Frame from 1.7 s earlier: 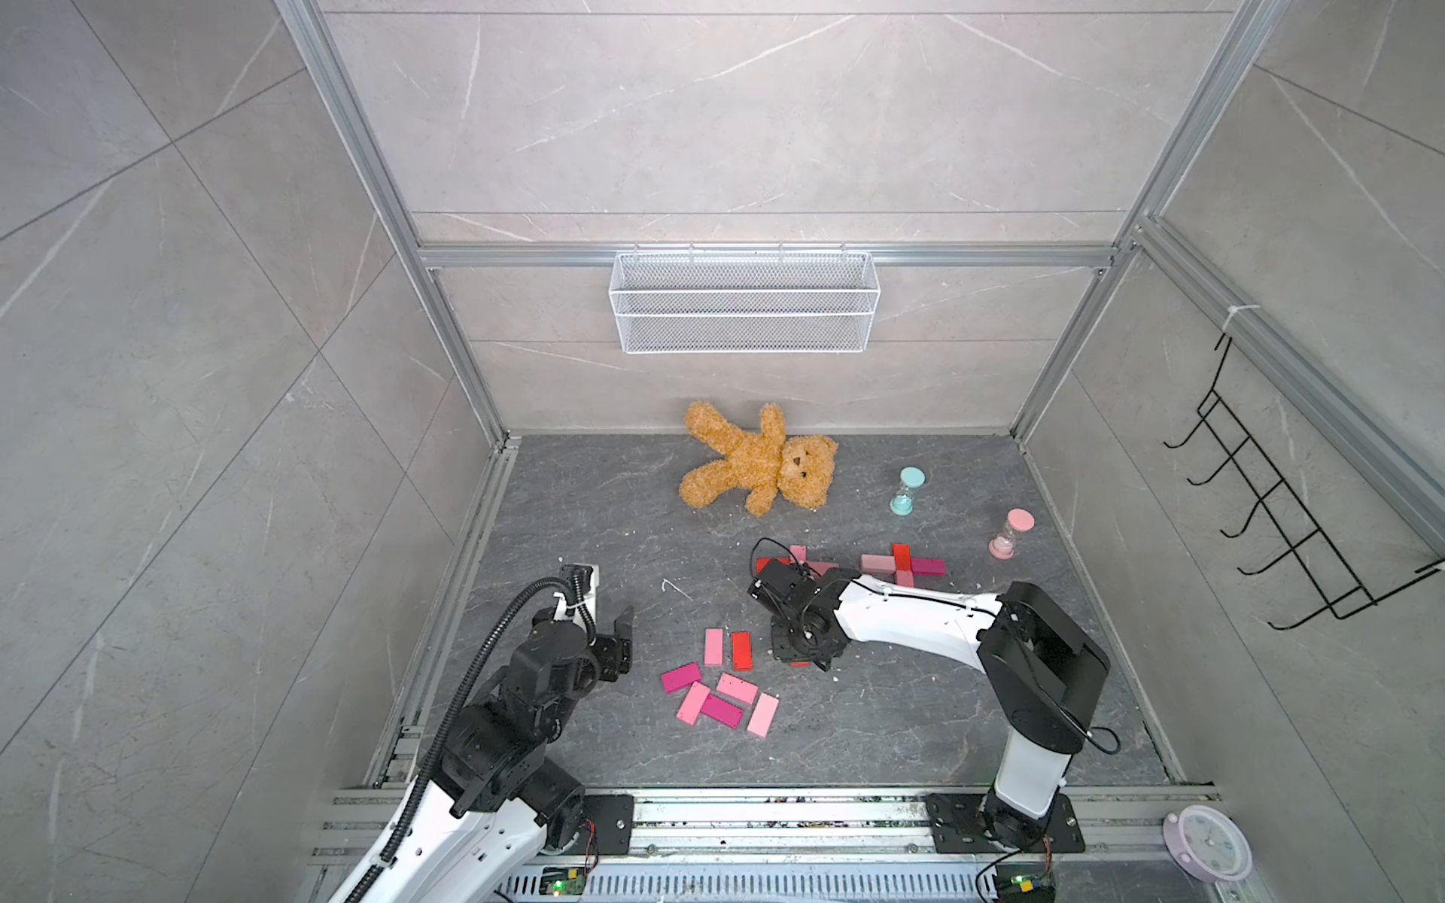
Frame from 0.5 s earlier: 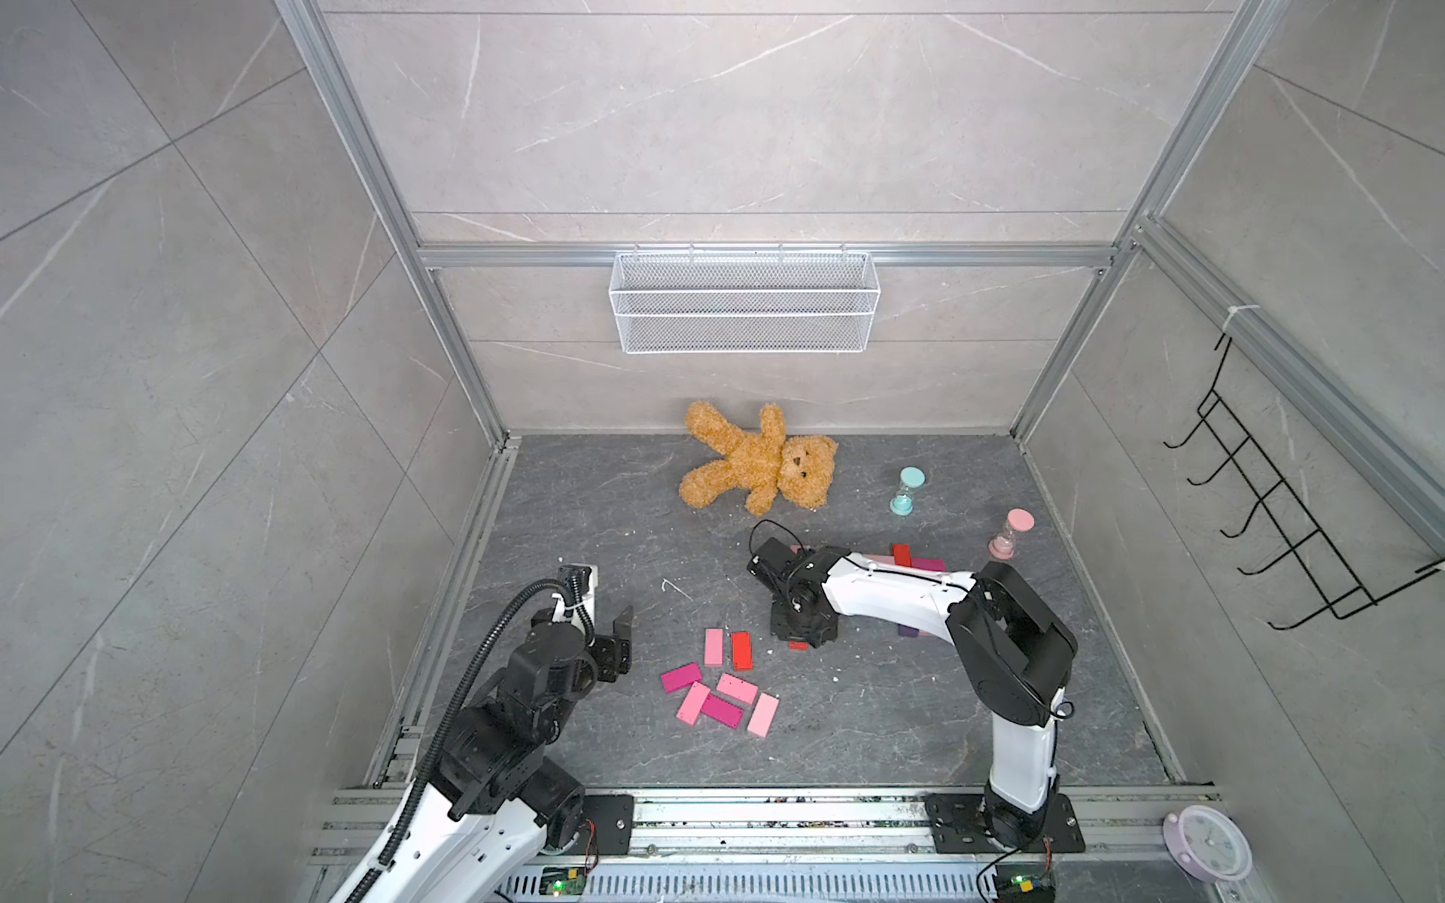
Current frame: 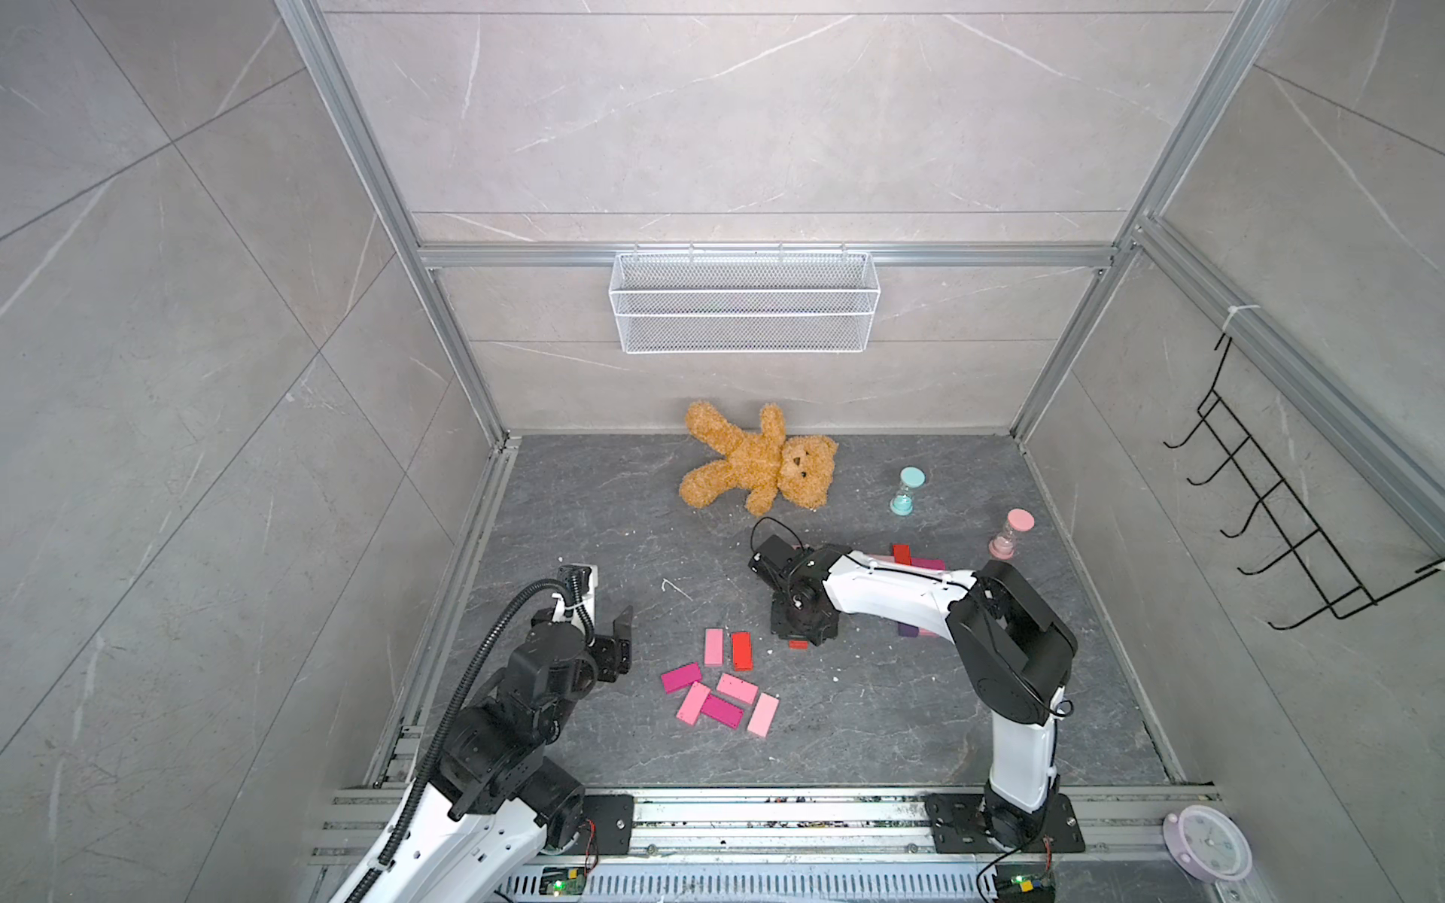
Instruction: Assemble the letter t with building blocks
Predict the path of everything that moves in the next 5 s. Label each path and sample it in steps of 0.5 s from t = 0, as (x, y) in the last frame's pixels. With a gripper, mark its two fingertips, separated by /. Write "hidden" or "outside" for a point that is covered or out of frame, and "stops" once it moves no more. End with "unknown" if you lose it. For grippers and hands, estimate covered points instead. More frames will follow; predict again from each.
robot's right gripper: (790, 630)/(807, 632) (789, 628)/(805, 629) (789, 628)/(806, 629) (789, 626)/(806, 627) (789, 624)/(806, 625) (786, 623)/(808, 625) (784, 622)/(810, 622) (764, 658)/(792, 654) (760, 711)/(789, 707) (750, 718)/(777, 715) (773, 723)/(789, 713)

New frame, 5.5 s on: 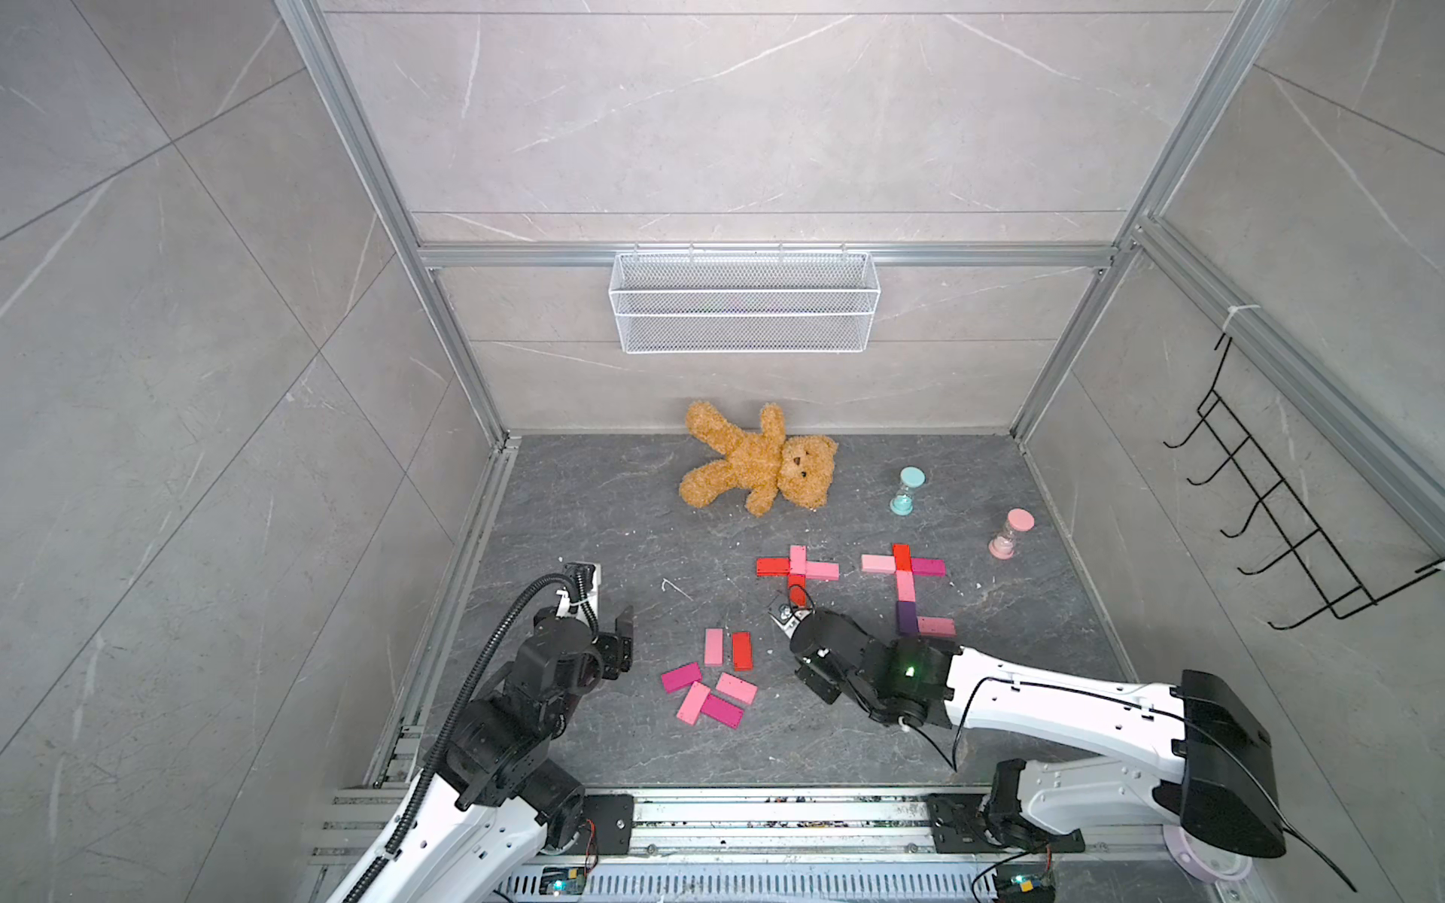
robot's right gripper: (803, 646)/(816, 631) (830, 608)/(836, 590) (840, 628)/(841, 610) (837, 629)/(838, 612) (832, 645)/(832, 628) (827, 646)/(826, 629) (825, 645)/(824, 628) (824, 644)/(823, 628) (823, 648)/(823, 624) (822, 650)/(822, 618) (821, 653)/(822, 611)

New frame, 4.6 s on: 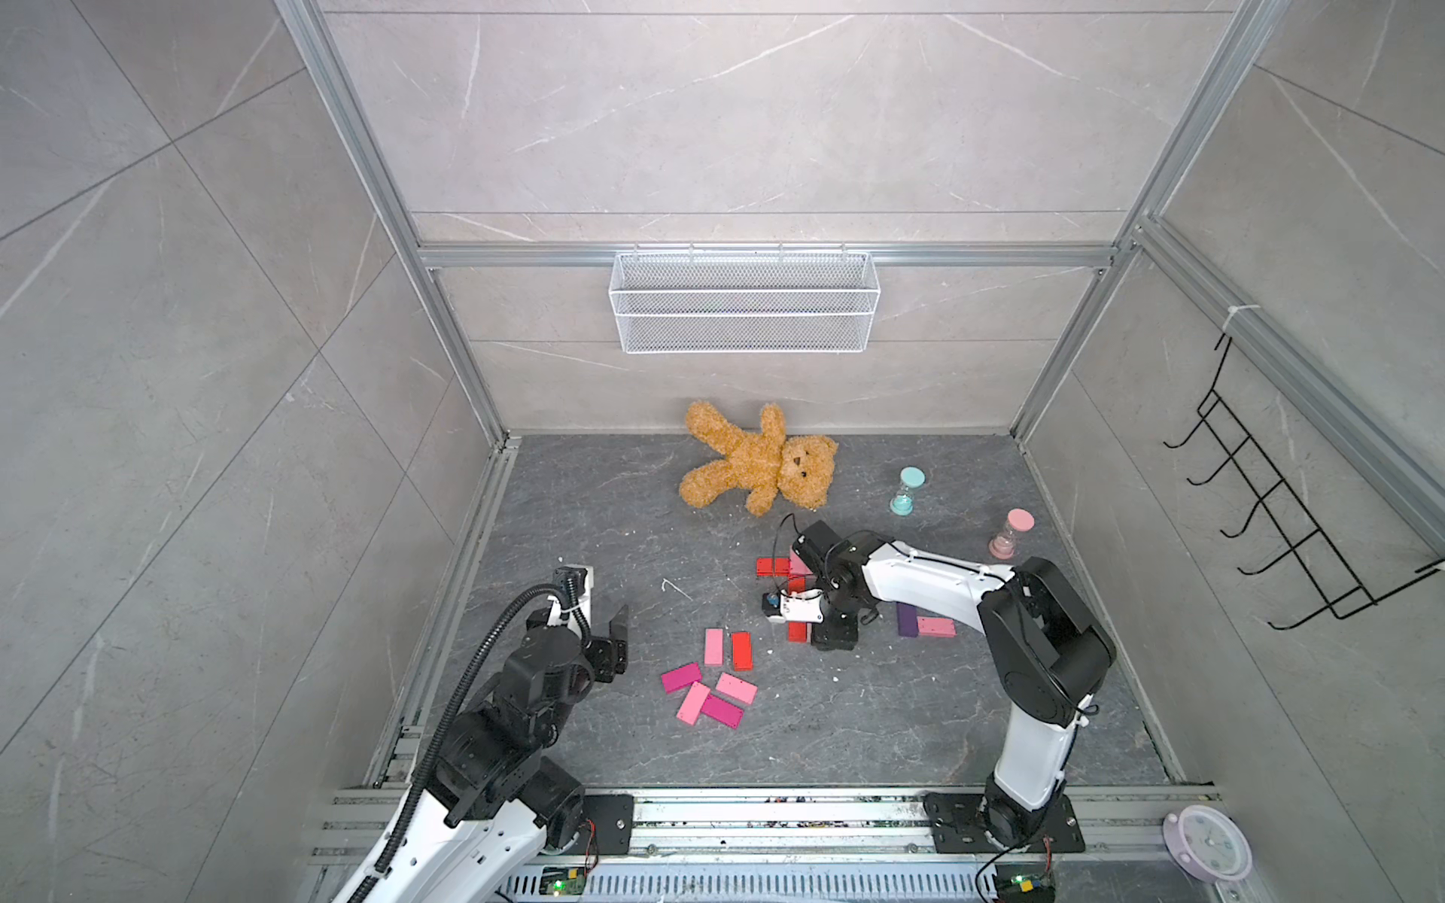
pink block: (714, 648) (714, 648) (714, 648) (714, 648) (714, 648) (714, 648) hidden (707, 643) (692, 616) (669, 569) (666, 558)
robot's left gripper: (574, 603)/(626, 610) (574, 603)/(626, 610) (580, 606)/(633, 612) (618, 605)/(666, 610) (660, 610)/(703, 613) (690, 630)/(728, 633) (693, 644)/(723, 645) (706, 637)/(721, 638) (668, 611)/(683, 610) (657, 554)/(672, 554) (663, 550)/(677, 550)
robot's right gripper: (822, 650)/(822, 617) (821, 652)/(822, 610) (811, 599)/(826, 554) (813, 584)/(853, 543) (816, 577)/(858, 544) (819, 571)/(865, 541) (839, 551)/(892, 528) (846, 547)/(901, 525) (838, 556)/(890, 532) (843, 564)/(895, 542) (851, 566)/(906, 546)

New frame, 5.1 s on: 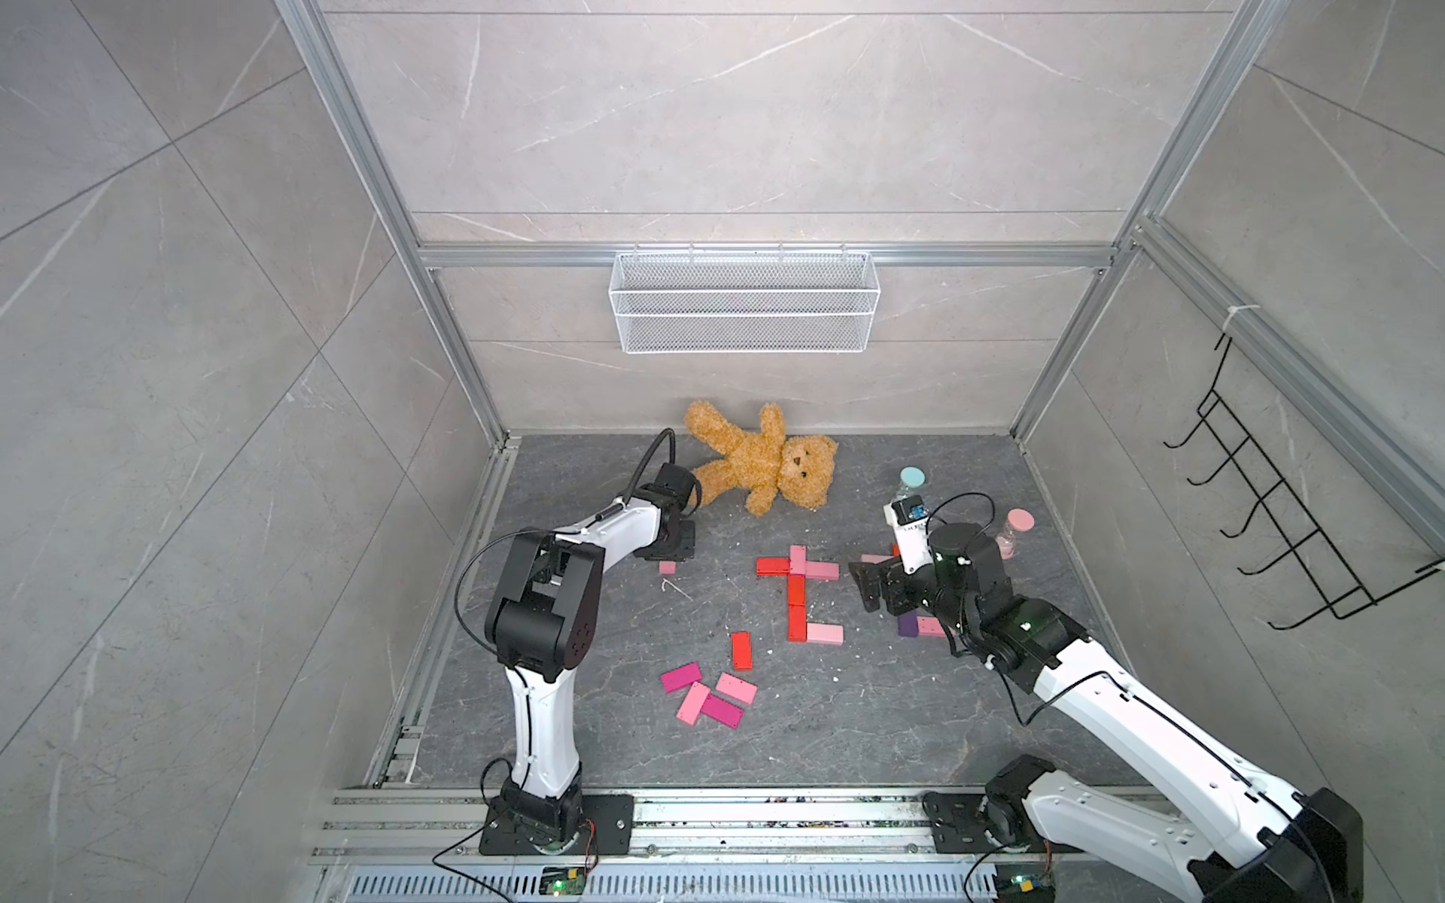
red block: (743, 650) (743, 650) (743, 650) (743, 650) (743, 650) (743, 650) (743, 650) hidden (648, 555) (630, 544) (627, 555)
robot's left gripper: (663, 550)/(677, 550) (660, 553)/(678, 554) (651, 552)/(687, 553) (651, 560)/(688, 560) (691, 622)/(729, 625) (721, 645)/(755, 648) (729, 653)/(755, 655) (720, 640)/(737, 643) (641, 561)/(657, 564) (622, 542)/(634, 551) (621, 562)/(626, 575)

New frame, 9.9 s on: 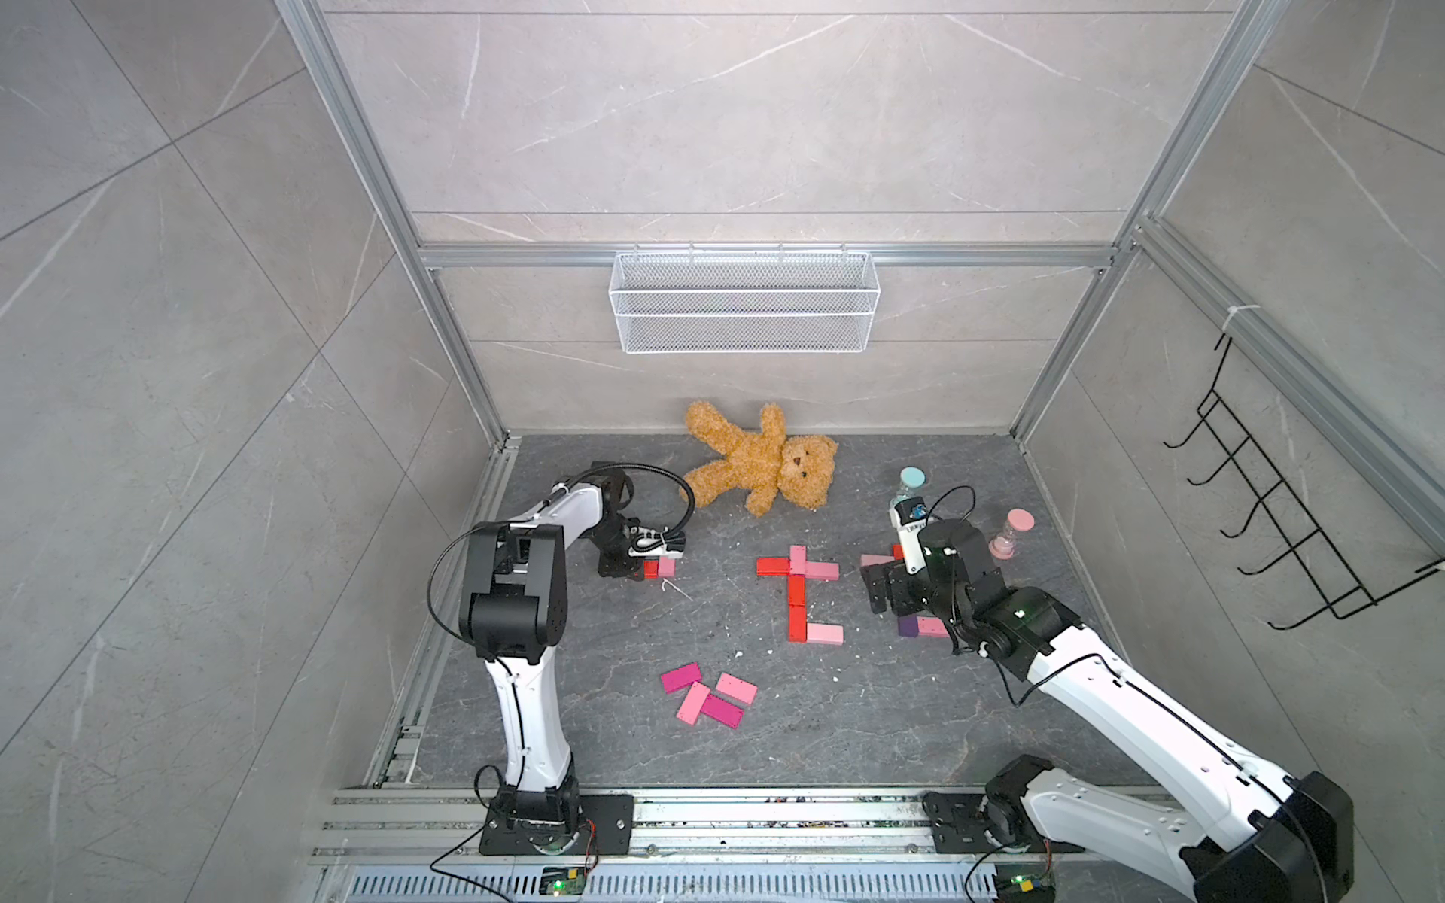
robot's left gripper: (644, 564)/(643, 577) (644, 563)/(643, 577) (644, 563)/(643, 577) (645, 563)/(644, 577) (645, 559)/(644, 580) (644, 552)/(644, 579) (639, 519)/(642, 553) (670, 564)/(677, 594) (656, 632)/(673, 660) (670, 649)/(685, 673) (672, 665)/(685, 688)

